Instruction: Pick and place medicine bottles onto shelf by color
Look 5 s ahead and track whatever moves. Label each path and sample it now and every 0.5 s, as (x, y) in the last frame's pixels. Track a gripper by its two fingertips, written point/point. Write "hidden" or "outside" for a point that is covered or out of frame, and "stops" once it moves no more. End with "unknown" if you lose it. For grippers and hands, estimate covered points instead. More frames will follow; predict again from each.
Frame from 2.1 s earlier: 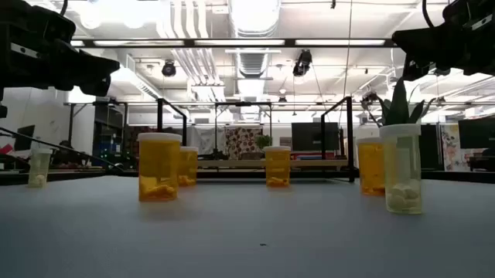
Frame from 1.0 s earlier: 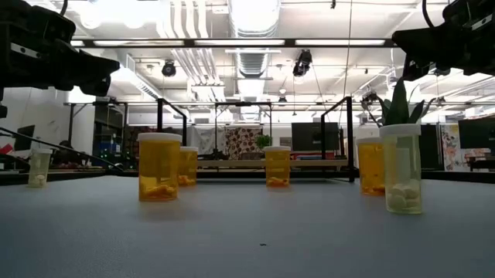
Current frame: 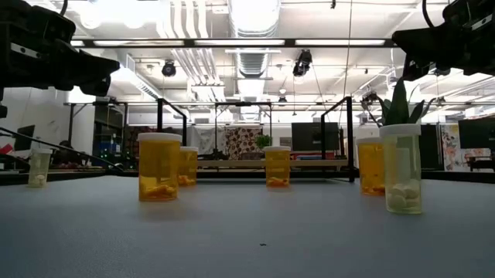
robot's left gripper: (119, 78)/(119, 78) (120, 68)/(120, 68) (116, 28)/(116, 28) outside outside outside outside stops
robot's right gripper: (385, 56)/(385, 56) (383, 55)/(383, 55) (374, 63)/(374, 63) (374, 56)/(374, 56) (368, 23)/(368, 23) outside outside (266, 17)/(266, 17) (265, 84)/(265, 85) (276, 123)/(273, 123) (279, 133)/(276, 132)

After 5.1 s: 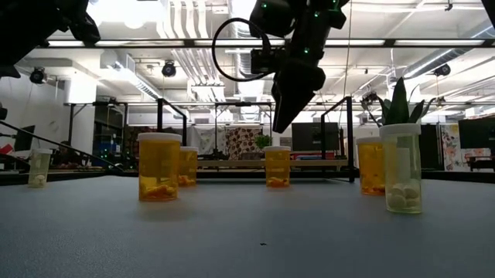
amber pill bottle: (277, 167) (277, 167) (277, 167) (276, 165) (275, 161) (273, 158) (243, 124) (213, 130) (211, 143) (212, 144) (207, 144)
robot's right gripper: (278, 133)/(275, 132) (274, 132)/(273, 131) (281, 140)/(281, 139) (273, 152)/(274, 149) (275, 159)/(276, 156) (274, 154)/(276, 153) (236, 104)/(243, 107) (205, 122)/(211, 122) (207, 137)/(214, 137) (207, 133)/(216, 134) (227, 114)/(232, 115)

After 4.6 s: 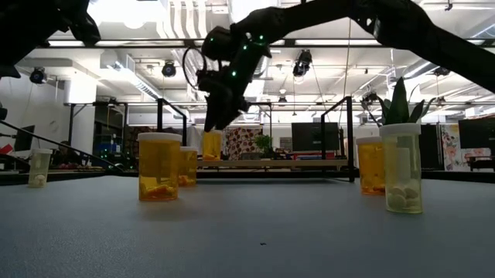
amber pill bottle: (212, 144) (206, 144) (200, 144) (194, 144) (189, 144) (184, 144) stops
robot's left gripper: outside outside outside outside outside outside outside (124, 1)/(124, 1) (160, 13)/(160, 13) (83, 104)/(83, 104) (64, 132)/(64, 132)
robot's right gripper: (208, 127)/(216, 128) (230, 120)/(232, 121) (219, 141)/(219, 141) (202, 133)/(202, 133) (206, 129)/(207, 129) (220, 74)/(220, 74) (265, 30)/(265, 31) (320, 46)/(320, 46) (353, 46)/(353, 47) (359, 53)/(358, 53) (363, 62)/(362, 62)

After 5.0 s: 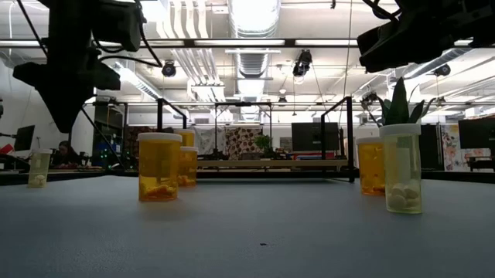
pale yellow pill bottle: (39, 168) (39, 168) (39, 168) (39, 168) (39, 168) (43, 167) (43, 163) (111, 78) (233, 42) (232, 86) (231, 130)
robot's left gripper: (64, 132)/(64, 132) (44, 136)/(58, 139) (36, 143)/(49, 151) (34, 145)/(46, 156) (36, 147)/(48, 158) (42, 158)/(53, 165) (43, 157)/(51, 162) (119, 75)/(126, 70) (237, 44)/(242, 34) (257, 84)/(260, 80) (235, 131)/(238, 130)
robot's right gripper: (363, 62)/(362, 62) (367, 70)/(366, 70) (367, 71)/(367, 71) (368, 72)/(367, 73) (369, 75)/(369, 75) (369, 76)/(369, 76) (369, 76)/(369, 76) (376, 87)/(375, 87) (383, 73)/(382, 73) (401, 47)/(400, 47) (402, 47)/(401, 48)

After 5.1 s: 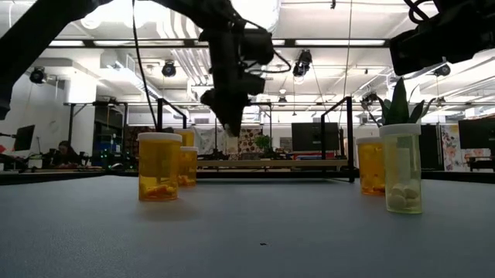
robot's left gripper: (230, 136)/(234, 136) (228, 140)/(231, 140) (226, 142)/(229, 142) (224, 142)/(229, 142) (222, 138)/(227, 139) (235, 89)/(240, 87) (269, 1)/outside outside outside outside outside
robot's right gripper: (402, 48)/(401, 48) (402, 49)/(402, 49) (402, 50)/(402, 50) (402, 50)/(402, 50) (402, 50)/(402, 50) (396, 50)/(395, 50) (381, 47)/(381, 47) (364, 47)/(364, 48) (365, 57)/(364, 57) (392, 107)/(376, 116) (396, 151)/(373, 151)

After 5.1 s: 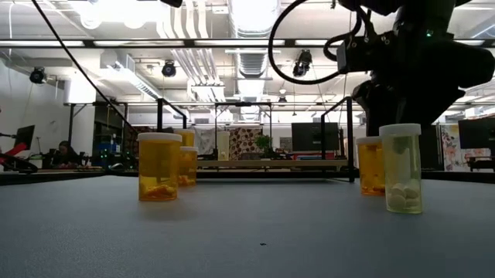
amber pill bottle: (375, 166) (376, 166) (338, 118) (302, 79) (271, 99) (258, 117) (257, 133) (256, 142) stops
robot's right gripper: (396, 153)/(372, 152) (382, 150)/(368, 150) (365, 118)/(355, 124) (295, 56)/(297, 67) (263, 82)/(265, 86) (249, 109)/(252, 111) (251, 128)/(255, 128) (253, 132)/(256, 132) stops

